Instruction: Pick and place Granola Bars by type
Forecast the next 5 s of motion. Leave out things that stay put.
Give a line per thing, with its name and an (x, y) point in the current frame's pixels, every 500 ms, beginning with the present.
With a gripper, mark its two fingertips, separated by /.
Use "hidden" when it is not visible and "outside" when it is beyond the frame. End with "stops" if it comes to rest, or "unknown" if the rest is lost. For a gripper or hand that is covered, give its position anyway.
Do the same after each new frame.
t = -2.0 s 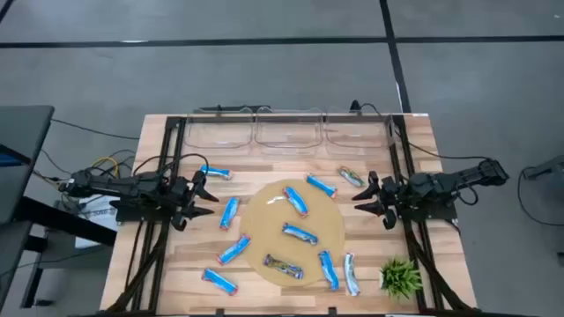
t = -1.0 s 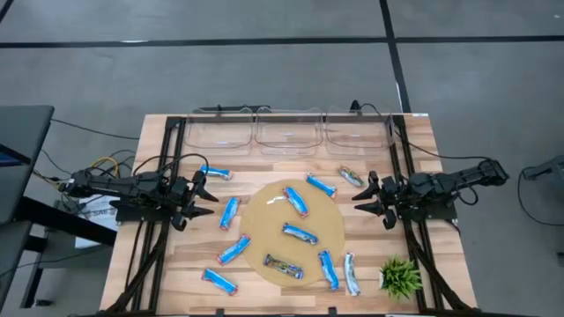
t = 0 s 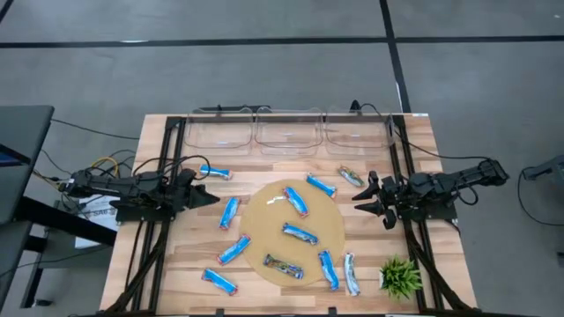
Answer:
robot's left gripper: (221, 200)/(218, 202) (221, 182)/(219, 183) (225, 182)/(232, 186) (216, 182)/(223, 189) (214, 173)/(217, 182) (217, 175)/(218, 183) (220, 176)/(220, 176) (217, 178)/(218, 181) (214, 170)/(217, 179) stops
robot's right gripper: (354, 207)/(352, 200) (353, 205)/(352, 198) (363, 191)/(359, 189) (348, 194)/(346, 188) (325, 190)/(326, 183) (321, 179)/(323, 173) stops

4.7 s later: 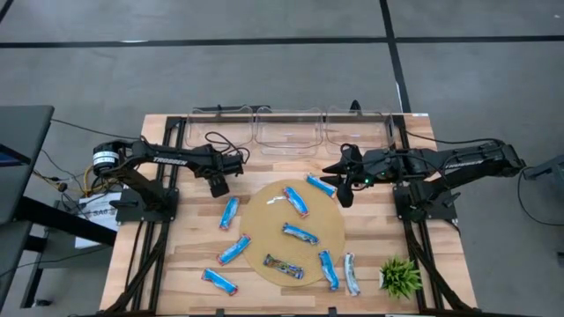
robot's left gripper: (213, 167)/(216, 176) (211, 169)/(214, 178) (212, 172)/(213, 177) (217, 177)/(218, 179) (229, 133)/(231, 134) (217, 119)/(219, 120) (220, 124)/(226, 129) (248, 121)/(251, 126) (251, 119)/(251, 125) (253, 127)/(253, 134) (253, 129)/(253, 135)
robot's right gripper: (320, 178)/(322, 172) (319, 177)/(321, 171) (319, 177)/(321, 171) (319, 177)/(321, 171) (319, 177)/(321, 171) (319, 177)/(321, 171) (319, 178)/(321, 172) (346, 171)/(351, 168) (350, 178)/(358, 172) (350, 186)/(359, 176) (352, 186)/(359, 179)

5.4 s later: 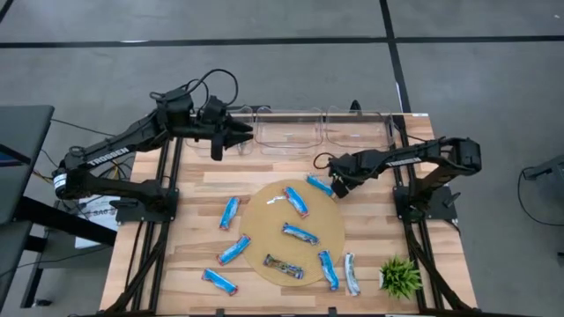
green and silver granola bar: hidden (322, 158) (307, 148) (298, 148) (295, 150) (283, 147) (263, 140) (242, 133) (234, 133) (232, 137) (232, 138)
robot's left gripper: (253, 128)/(253, 135) (256, 131)/(260, 135) (297, 134)/(299, 134) (299, 131)/(300, 133) (299, 132)/(300, 132) (283, 134)/(284, 135) (234, 114)/(236, 115) (222, 121)/(229, 125) (235, 122)/(244, 126) (248, 112)/(256, 117) (251, 115)/(258, 121)
robot's right gripper: (349, 182)/(352, 180) (318, 163)/(320, 162) (304, 155)/(305, 154) (294, 158)/(295, 156) (293, 158)/(295, 157) (307, 152)/(312, 150) (316, 156)/(322, 152) (325, 165)/(331, 160) (324, 181)/(330, 174) (322, 192)/(327, 184) (323, 187)/(324, 185)

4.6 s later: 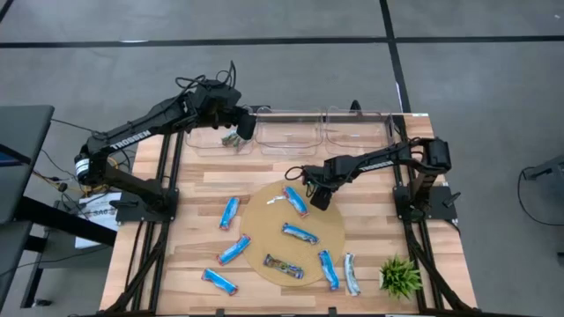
blue granola bar: hidden hidden hidden (309, 136) (307, 139) (305, 140) (305, 139) (292, 138) (256, 133) (227, 126) hidden
robot's left gripper: (249, 112)/(256, 117) (251, 116)/(259, 121) (276, 113)/(282, 116) (301, 118)/(305, 120) (298, 123)/(303, 124) (299, 121)/(305, 123) (303, 124)/(303, 124) (299, 127)/(299, 127) (256, 122)/(256, 123) (223, 114)/(225, 115) (228, 117)/(236, 124)
robot's right gripper: (322, 192)/(326, 184) (321, 185)/(322, 185) (305, 149)/(306, 149) (306, 146)/(307, 145) (305, 145)/(305, 144) (302, 148)/(303, 148) (302, 146)/(302, 146) (305, 148)/(307, 145) (313, 155)/(319, 149) (315, 156)/(321, 151) (315, 166)/(320, 160)

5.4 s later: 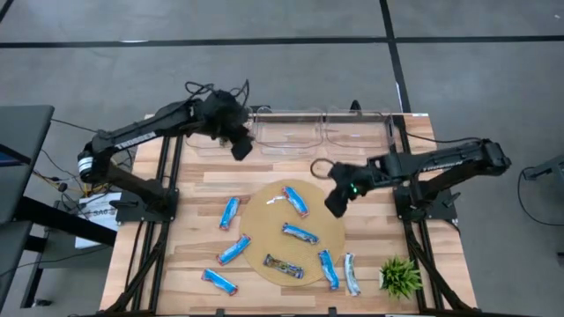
blue granola bar: (300, 233) (300, 233) (300, 233) (298, 232) (291, 221) (284, 134) (289, 139) (294, 145) (298, 149) stops
robot's left gripper: (250, 133)/(254, 140) (257, 167)/(260, 173) (253, 183)/(256, 189) (252, 188)/(254, 194) (255, 187)/(257, 193) (259, 179)/(262, 185) (258, 171)/(262, 178) (257, 166)/(261, 172) (261, 187)/(262, 194) (259, 203)/(257, 211) (250, 226)/(245, 233)
robot's right gripper: (326, 201)/(330, 195) (315, 225)/(319, 218) (304, 235)/(306, 228) (304, 239)/(306, 232) (293, 226)/(293, 226) (284, 141)/(284, 141) (300, 127)/(301, 127) (298, 132)/(302, 130) (297, 157)/(301, 151) (319, 220)/(324, 213) (324, 262)/(332, 257)

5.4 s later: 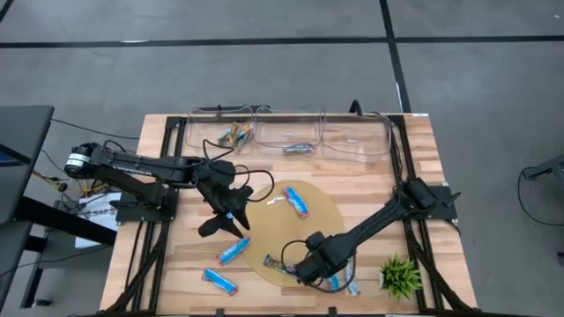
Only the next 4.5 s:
blue granola bar: (329, 269) (329, 269) (321, 248) (312, 182) (307, 139) (296, 132) (284, 135) stops
robot's left gripper: (249, 231)/(243, 238) (249, 230)/(243, 237) (254, 225)/(249, 233) (270, 172)/(271, 180) (250, 146)/(256, 152) (249, 146)/(254, 152) (260, 167)/(262, 174) (248, 203)/(245, 211) (241, 217)/(237, 225) (240, 218)/(236, 226)
robot's right gripper: (322, 267)/(330, 262) (323, 269)/(330, 265) (314, 248)/(315, 248) (303, 177)/(304, 176) (303, 126)/(304, 126) (297, 122)/(302, 117) (294, 163)/(299, 155) (298, 233)/(302, 223) (294, 267)/(297, 257) (290, 275)/(292, 265)

